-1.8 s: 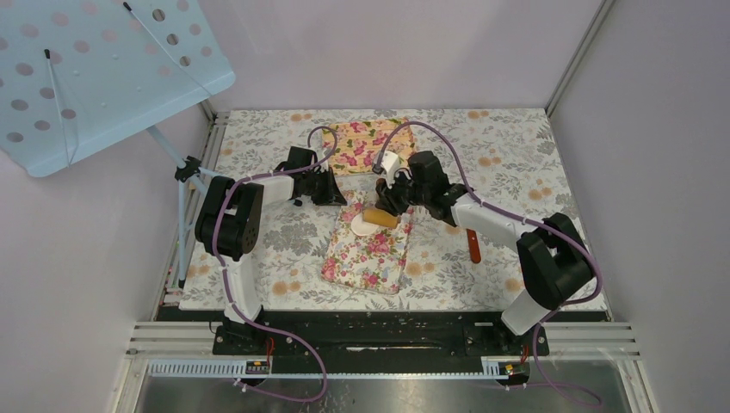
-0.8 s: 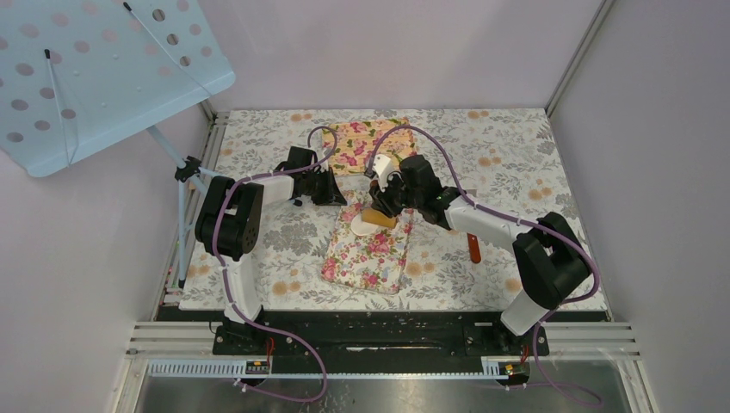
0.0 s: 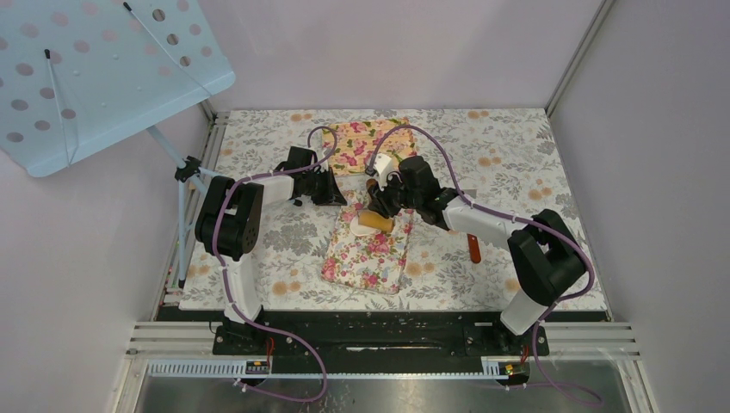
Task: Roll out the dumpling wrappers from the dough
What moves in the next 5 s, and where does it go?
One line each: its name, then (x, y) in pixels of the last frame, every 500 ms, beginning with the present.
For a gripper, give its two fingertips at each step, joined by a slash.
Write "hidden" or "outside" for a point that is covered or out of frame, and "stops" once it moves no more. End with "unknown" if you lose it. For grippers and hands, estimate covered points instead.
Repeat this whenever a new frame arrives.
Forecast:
wooden dough roller: (375, 210) (373, 214) (372, 223) (375, 237) (375, 205) (371, 212) (369, 214) (365, 220) (362, 232) (361, 228) (357, 205)
robot's right gripper: (370, 209)/(375, 202) (369, 211)/(373, 204) (369, 224)/(373, 217) (374, 240)/(377, 233) (370, 202)/(375, 195) (365, 209)/(371, 203) (362, 212)/(367, 205) (361, 218)/(366, 212) (357, 230)/(361, 223) (358, 213)/(361, 207) (357, 207)/(362, 202)

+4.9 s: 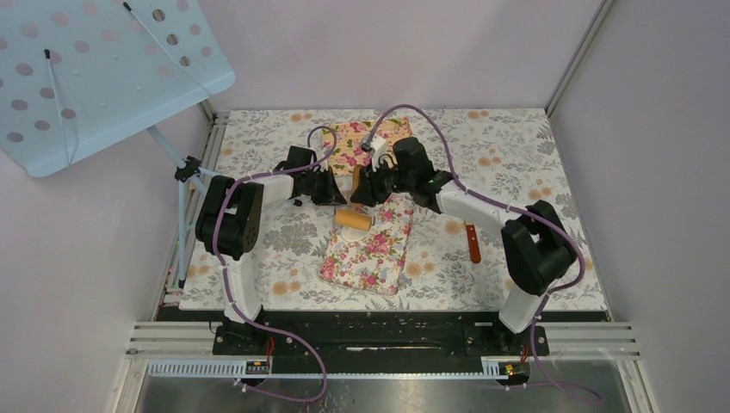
wooden dough roller: (356, 203) (362, 212) (357, 228) (357, 227) (358, 218) (358, 211) (355, 218) (356, 235) (363, 216) (366, 206) (364, 218)
robot's right gripper: (351, 198)/(356, 193) (357, 210)/(361, 204) (354, 226)/(357, 220) (361, 237)/(364, 231) (358, 199)/(363, 194) (352, 207)/(358, 202) (351, 216)/(356, 210) (347, 234)/(350, 228) (363, 212)/(367, 205) (362, 205)/(367, 200) (360, 214)/(365, 208)

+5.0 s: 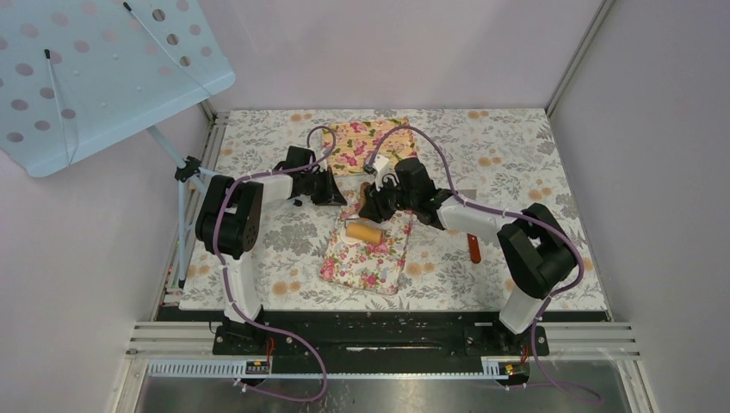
wooden dough roller: (364, 218) (363, 220) (360, 229) (361, 235) (373, 225) (363, 205) (359, 210) (357, 210) (356, 212) (352, 222) (361, 229)
robot's right gripper: (360, 214)/(365, 208) (359, 219)/(364, 213) (356, 229)/(359, 221) (354, 239)/(357, 231) (370, 214)/(374, 206) (359, 204)/(364, 199) (352, 206)/(358, 200) (351, 203)/(357, 198) (351, 208)/(356, 203) (350, 217)/(355, 212) (347, 235)/(351, 230)

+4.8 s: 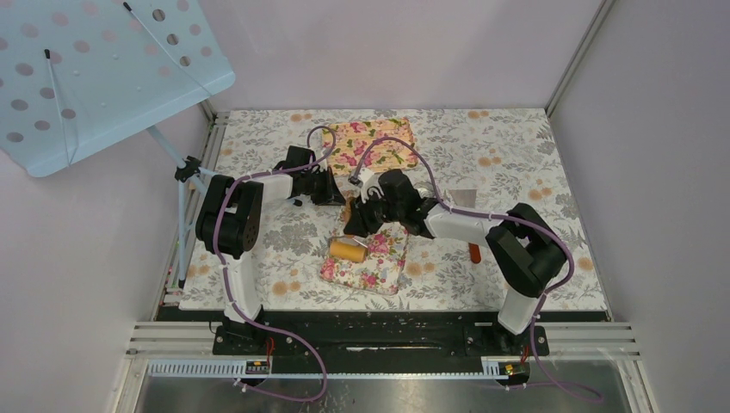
wooden dough roller: (349, 234) (387, 218) (410, 230) (430, 249) (448, 266) stops
robot's right gripper: (346, 230)/(351, 225) (373, 231)/(376, 224) (432, 253)/(435, 245) (426, 256)/(428, 249) (432, 237)/(439, 225) (428, 209)/(440, 197) (414, 182)/(438, 172) (414, 189)/(438, 180) (413, 196)/(437, 186) stops

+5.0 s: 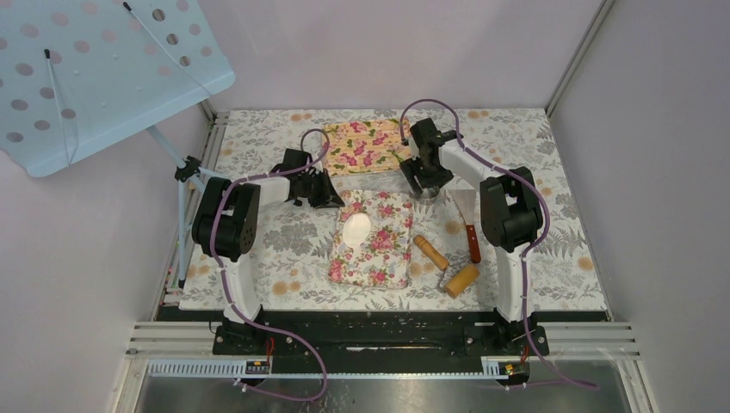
metal ring cutter: (427, 191) (422, 172) (372, 215) (368, 229) (366, 236) stops
robot's right gripper: (418, 196)/(438, 186) (412, 177)/(432, 165) (364, 218)/(378, 201) (362, 243)/(374, 223) (361, 241)/(373, 221) (358, 246)/(370, 226) (359, 244)/(371, 224) (359, 241)/(371, 221) stops

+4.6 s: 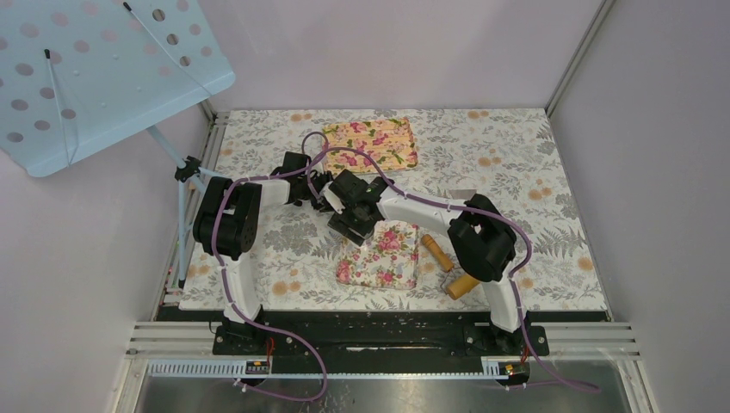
robot's right gripper: (357, 241)/(369, 221) (354, 240)/(368, 222) (355, 242)/(367, 222) (355, 242)/(367, 223) (357, 242)/(366, 222) (358, 243)/(367, 223) (355, 242)/(368, 224) (358, 244)/(369, 225) (364, 248)/(376, 229) (365, 248)/(378, 230) (368, 249)/(382, 232)

